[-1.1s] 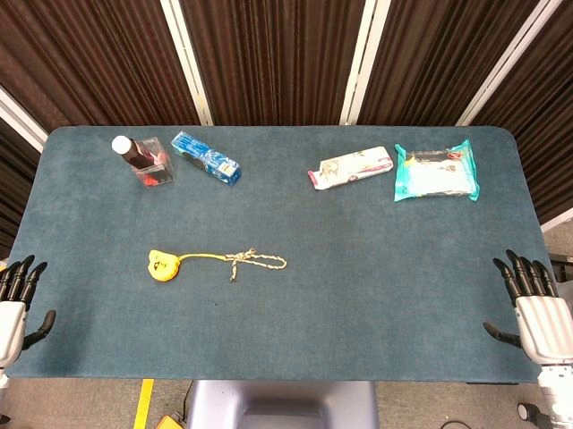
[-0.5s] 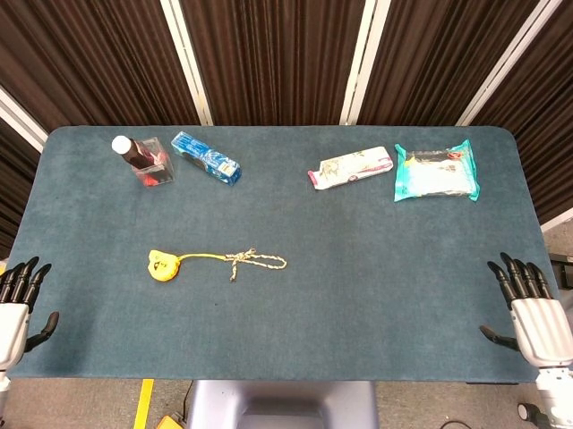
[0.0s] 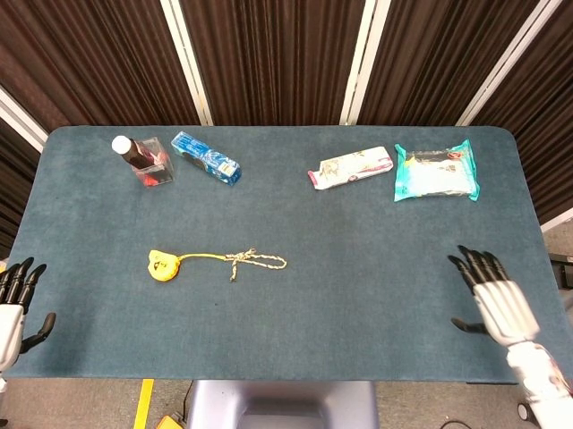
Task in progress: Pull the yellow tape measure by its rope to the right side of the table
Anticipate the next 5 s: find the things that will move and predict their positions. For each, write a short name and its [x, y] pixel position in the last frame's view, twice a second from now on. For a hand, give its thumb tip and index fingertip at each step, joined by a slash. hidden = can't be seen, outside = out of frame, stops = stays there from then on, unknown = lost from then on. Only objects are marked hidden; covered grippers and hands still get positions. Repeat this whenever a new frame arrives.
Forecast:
yellow tape measure: [164, 265] [164, 265] [164, 265] [164, 265] [164, 265] [164, 265] [165, 265] [176, 267] [201, 270] [249, 270] [297, 272]
left robot hand: [52, 315]/[45, 265] [45, 313]/[35, 265] [35, 313]/[23, 264] [29, 312]/[14, 264] [22, 313]/[6, 264] [20, 314]/[4, 265] [16, 315]/[0, 265] [17, 315]/[1, 265] [19, 315]/[2, 265] [24, 315]/[9, 265] [29, 315]/[13, 265]
right robot hand: [452, 320]/[449, 256] [372, 282]/[350, 236] [315, 278]/[296, 241] [292, 277]/[280, 252] [287, 278]/[279, 262] [284, 274]/[279, 265] [285, 272]/[281, 267] [300, 263]/[295, 258] [326, 247]/[322, 241] [374, 239]/[371, 233] [422, 227]/[419, 221]

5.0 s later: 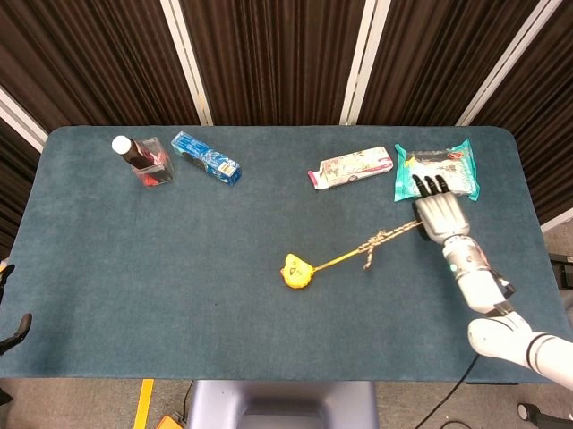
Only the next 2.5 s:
yellow tape measure: [297, 272] [334, 274] [357, 270] [362, 269] stops
right robot hand: [422, 227]/[419, 221] [457, 224]/[456, 218] [475, 237]/[472, 207] [470, 256]/[466, 195] [472, 279]/[483, 212] [509, 319]/[526, 253]

